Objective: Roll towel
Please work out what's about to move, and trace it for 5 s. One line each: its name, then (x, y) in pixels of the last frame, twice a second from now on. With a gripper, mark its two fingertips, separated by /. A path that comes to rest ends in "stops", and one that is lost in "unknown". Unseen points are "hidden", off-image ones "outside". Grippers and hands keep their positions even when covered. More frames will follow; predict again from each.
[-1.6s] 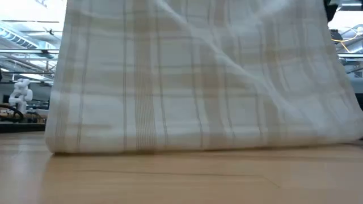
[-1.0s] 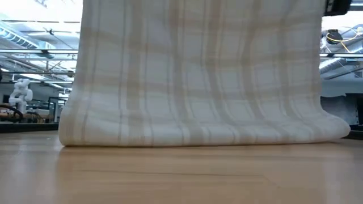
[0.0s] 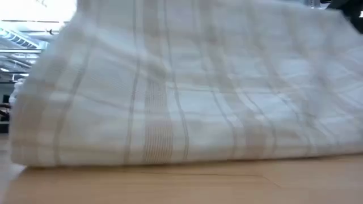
beige plaid towel: (193, 85) (191, 105) (190, 121) (187, 128) (185, 134) (187, 135) (187, 132) (177, 125) (192, 129) (195, 131) (198, 132)
robot's left gripper: outside (91, 27)/(91, 27) (104, 59)/(104, 59) (105, 75)/(105, 75) (100, 95)/(100, 95) (104, 103)/(104, 103) (112, 94)/(112, 94) (116, 78)/(116, 78) (108, 101)/(109, 101) (107, 109)/(108, 110) (108, 110)/(110, 111)
robot's right gripper: (321, 18)/(321, 18) (278, 56)/(278, 56) (259, 86)/(259, 86) (251, 101)/(251, 101) (247, 112)/(247, 112) (248, 118)/(248, 118) (249, 117)/(249, 117) (246, 112)/(246, 112) (246, 112)/(246, 112) (244, 110)/(244, 110) (244, 110)/(246, 110)

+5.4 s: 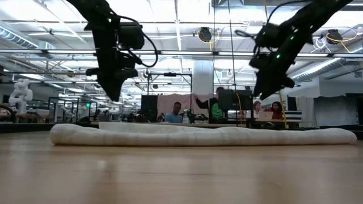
beige plaid towel: (200, 135) (200, 135) (200, 135) (196, 136) (188, 137) (189, 137) (189, 137) (189, 137) (189, 137) (186, 137) (176, 138)
robot's left gripper: (113, 100)/(116, 101) (102, 109)/(111, 106) (109, 116)/(116, 111) (83, 151)/(90, 147) (76, 98)/(83, 86) (114, 107)/(120, 103) (118, 121)/(122, 118) (114, 101)/(118, 95) (95, 114)/(98, 109) (83, 141)/(86, 138) (71, 130)/(73, 125)
robot's right gripper: (254, 96)/(260, 99) (264, 87)/(268, 92) (252, 109)/(255, 112) (254, 136)/(254, 136) (255, 135)/(255, 135) (242, 100)/(242, 100) (233, 79)/(233, 79) (207, 83)/(207, 83) (168, 104)/(168, 104) (171, 120)/(171, 120) (185, 129)/(185, 129)

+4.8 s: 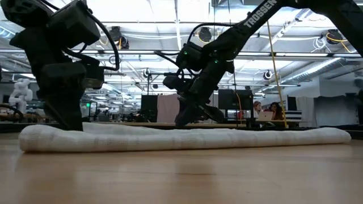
beige plaid towel: (180, 138) (169, 138) (169, 138) (167, 139) (166, 139) (168, 139) (168, 139) (167, 139) (164, 139) stops
robot's left gripper: (73, 139)/(74, 136) (92, 113)/(93, 106) (76, 133)/(76, 128) (50, 140)/(48, 136) (67, 117)/(67, 109) (109, 113)/(110, 110) (107, 122)/(108, 119) (100, 127)/(101, 125) (80, 132)/(85, 132) (104, 99)/(112, 94) (104, 87)/(112, 80)
robot's right gripper: (177, 125)/(177, 125) (177, 125)/(177, 125) (180, 133)/(180, 133) (181, 135)/(181, 135) (179, 120)/(179, 120) (224, 86)/(224, 86) (253, 81)/(253, 81) (278, 79)/(278, 79) (296, 68)/(296, 68) (278, 40)/(278, 40) (258, 50)/(258, 50)

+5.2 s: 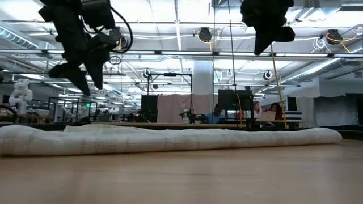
beige plaid towel: (163, 140) (163, 140) (163, 140) (162, 140) (161, 140) (160, 139) (163, 139) (165, 138) (168, 137) (172, 134) (176, 129)
robot's left gripper: (89, 95)/(100, 88) (78, 109)/(90, 101) (73, 126)/(80, 122) (77, 131)/(84, 129) (78, 134)/(80, 133) (79, 133)/(79, 133) (84, 131)/(84, 131) (89, 131)/(89, 131) (89, 131)/(89, 131) (94, 131)/(94, 131) (94, 130)/(94, 130)
robot's right gripper: (257, 54)/(257, 54) (249, 65)/(249, 65) (242, 77)/(242, 77) (236, 76)/(236, 76) (235, 75)/(235, 75) (225, 89)/(225, 89) (229, 122)/(229, 122) (223, 122)/(223, 123) (227, 129)/(226, 129) (233, 136)/(233, 137) (235, 135)/(235, 135)

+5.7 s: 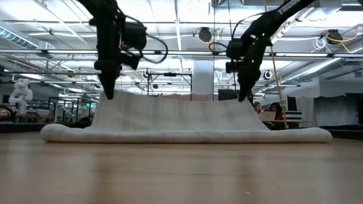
beige plaid towel: (181, 121) (181, 117) (180, 114) (179, 110) (178, 114) (178, 114) (179, 119) (179, 124) (179, 130) stops
robot's left gripper: (110, 98)/(110, 98) (106, 78)/(106, 78) (98, 71)/(98, 71) (86, 84)/(86, 84) (88, 91)/(88, 91) (90, 95)/(90, 95) (88, 100)/(88, 100) (87, 99)/(87, 99) (75, 96)/(72, 82) (96, 72)/(98, 53) (76, 123)/(77, 120)
robot's right gripper: (241, 101)/(241, 101) (254, 89)/(254, 89) (269, 80)/(269, 80) (283, 97)/(283, 97) (285, 108)/(285, 108) (281, 101)/(281, 101) (296, 114)/(296, 114) (301, 119)/(301, 119) (321, 108)/(315, 115) (294, 83)/(294, 88) (260, 104)/(260, 104)

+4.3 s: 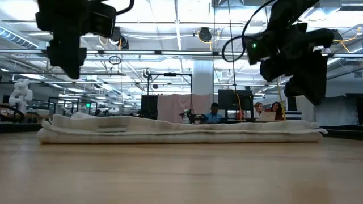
robot's left gripper: (76, 77)/(76, 54) (89, 102)/(91, 94) (78, 107)/(80, 104) (109, 83)/(111, 81) (87, 130)/(88, 129) (106, 116)/(106, 115) (108, 116)/(108, 116) (120, 87)/(120, 87) (90, 139)/(90, 139) (123, 87)/(123, 86) (128, 132)/(128, 131)
robot's right gripper: (323, 95)/(320, 102) (259, 85)/(259, 85) (278, 131)/(278, 131) (250, 95)/(250, 95) (248, 92)/(248, 92) (246, 82)/(246, 82) (227, 46)/(227, 46) (234, 92)/(234, 92) (188, 78)/(188, 78) (190, 68)/(190, 68) (209, 59)/(209, 59)

